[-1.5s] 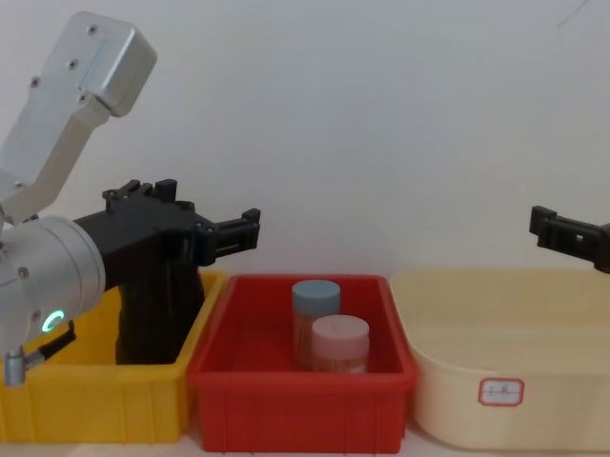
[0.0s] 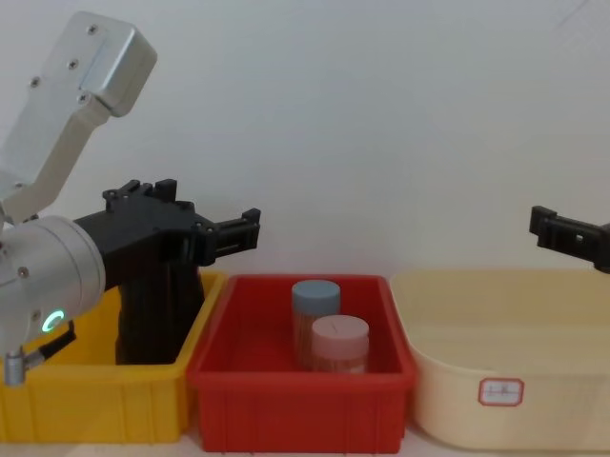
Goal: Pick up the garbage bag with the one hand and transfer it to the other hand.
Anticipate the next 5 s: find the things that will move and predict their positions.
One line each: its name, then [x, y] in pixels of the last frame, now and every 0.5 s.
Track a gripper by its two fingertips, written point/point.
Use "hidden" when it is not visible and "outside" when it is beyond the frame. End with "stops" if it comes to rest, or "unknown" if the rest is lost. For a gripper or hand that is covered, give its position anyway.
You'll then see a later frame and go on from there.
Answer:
black garbage bag roll: [145, 304] [145, 304] [145, 304] [145, 304] [145, 304] [145, 304] [145, 304] [145, 304] [143, 303] [147, 296] [179, 250]
robot's left gripper: [174, 187]/[253, 219] [174, 187]/[253, 219] [180, 187]/[257, 220] [142, 209]/[217, 240] [117, 229]/[190, 254] [106, 252]/[177, 272] [104, 254]/[175, 272] [108, 242]/[179, 259] [125, 240]/[171, 251] [137, 238]/[165, 245] [174, 194]/[199, 200]
robot's right gripper: [532, 214]/outside [532, 214]/outside [532, 214]/outside [532, 214]/outside [532, 214]/outside [532, 214]/outside [532, 214]/outside [532, 214]/outside [532, 214]/outside [531, 214]/outside [502, 206]/[580, 184]

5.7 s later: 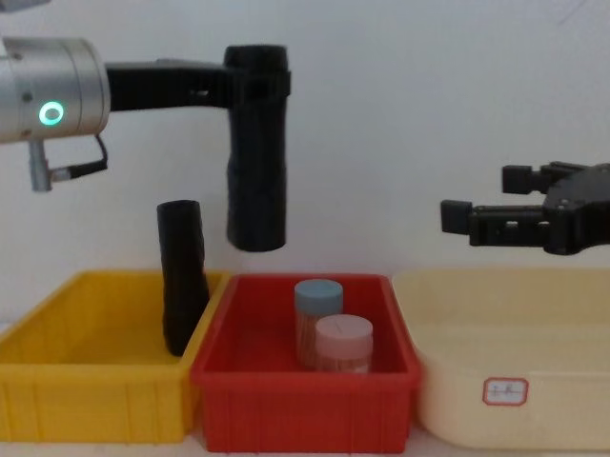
black garbage bag roll: [256, 149] [325, 114] [375, 105] [395, 100] [417, 101] [427, 102] [434, 102] [441, 99] [462, 92] [507, 99] [541, 126]
robot's left gripper: [259, 77]/[283, 82] [333, 27]/[356, 30] [393, 16]/[415, 19] [413, 12]/[435, 15] [438, 11]/[460, 14] [462, 17]/[486, 19] [474, 10]/[499, 9] [477, 4]/[506, 2] [464, 5]/[523, 1] [402, 12]/[469, 8] [325, 41]/[392, 38]
robot's right gripper: [443, 210]/[501, 174] [400, 220]/[441, 176] [395, 217]/[427, 173] [425, 238]/[454, 189] [425, 236]/[454, 185] [399, 196]/[432, 152] [376, 167]/[410, 133] [378, 153]/[398, 134] [402, 143]/[423, 126] [452, 152]/[474, 135] [489, 174]/[514, 159]

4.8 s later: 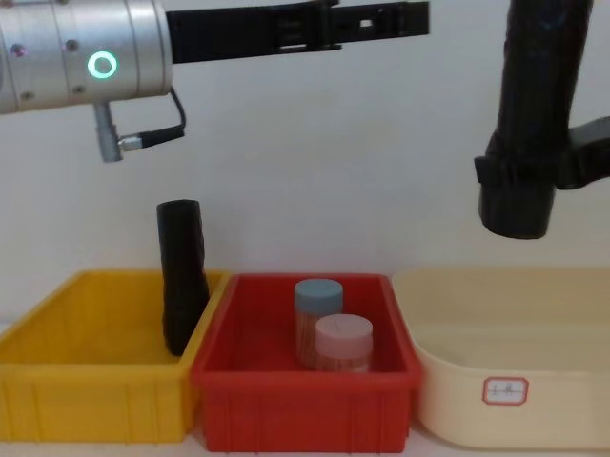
black garbage bag roll: [534, 114] [553, 204] [572, 333] [583, 366] stops
robot's left gripper: [354, 24]/[421, 21] [292, 73]/[360, 73] [267, 100]/[335, 102] [260, 108]/[327, 111] [257, 110]/[325, 113] [246, 123]/[314, 126] [233, 129]/[300, 132] [230, 130]/[296, 133] stops
robot's right gripper: [477, 165]/[501, 150] [499, 185]/[528, 169] [498, 199]/[547, 171] [477, 201]/[526, 170] [408, 218]/[450, 185] [333, 252]/[375, 221] [320, 264]/[364, 234] [312, 286]/[354, 251] [308, 302]/[347, 263] [298, 308]/[337, 268] [288, 330]/[326, 287]

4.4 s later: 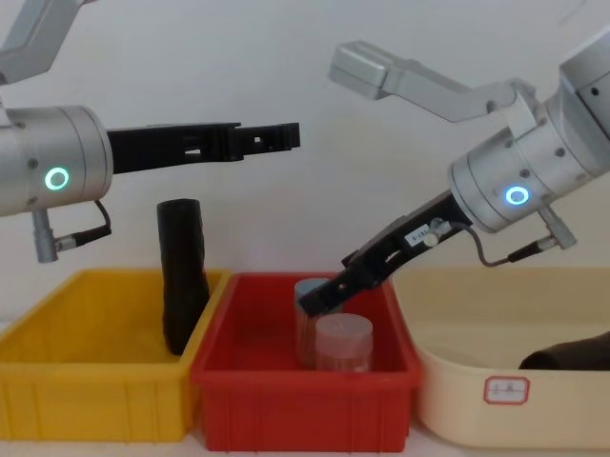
pink-lidded toothpick jar: [344, 359] [344, 359] [344, 359] [344, 359] [344, 359] [343, 355] [355, 298] [419, 238] [494, 181] [503, 202] [468, 275]
robot's right gripper: [300, 305]/[340, 266] [288, 324]/[326, 282] [294, 345]/[330, 301] [303, 354]/[337, 310] [314, 364]/[346, 323] [321, 359]/[344, 331] [329, 296]/[357, 273] [391, 176]/[425, 161] [481, 134]/[519, 119] [491, 185]/[528, 168] [464, 225]/[514, 199]

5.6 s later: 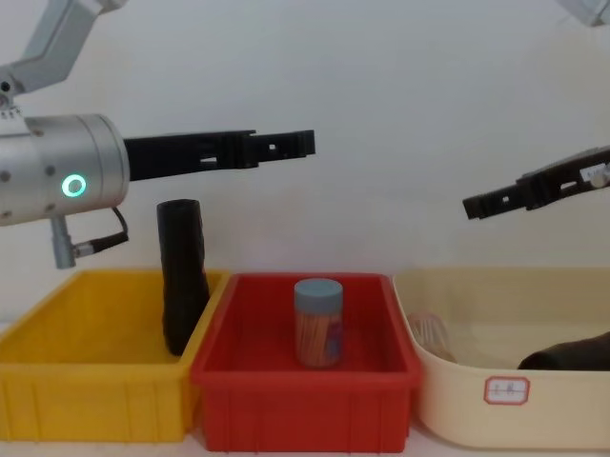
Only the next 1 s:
robot's left gripper: [246, 140]/[311, 142] [266, 157]/[329, 156] [272, 162]/[335, 161]
robot's right gripper: [464, 206]/[519, 180] [478, 148]/[545, 127] [499, 115]/[574, 98]

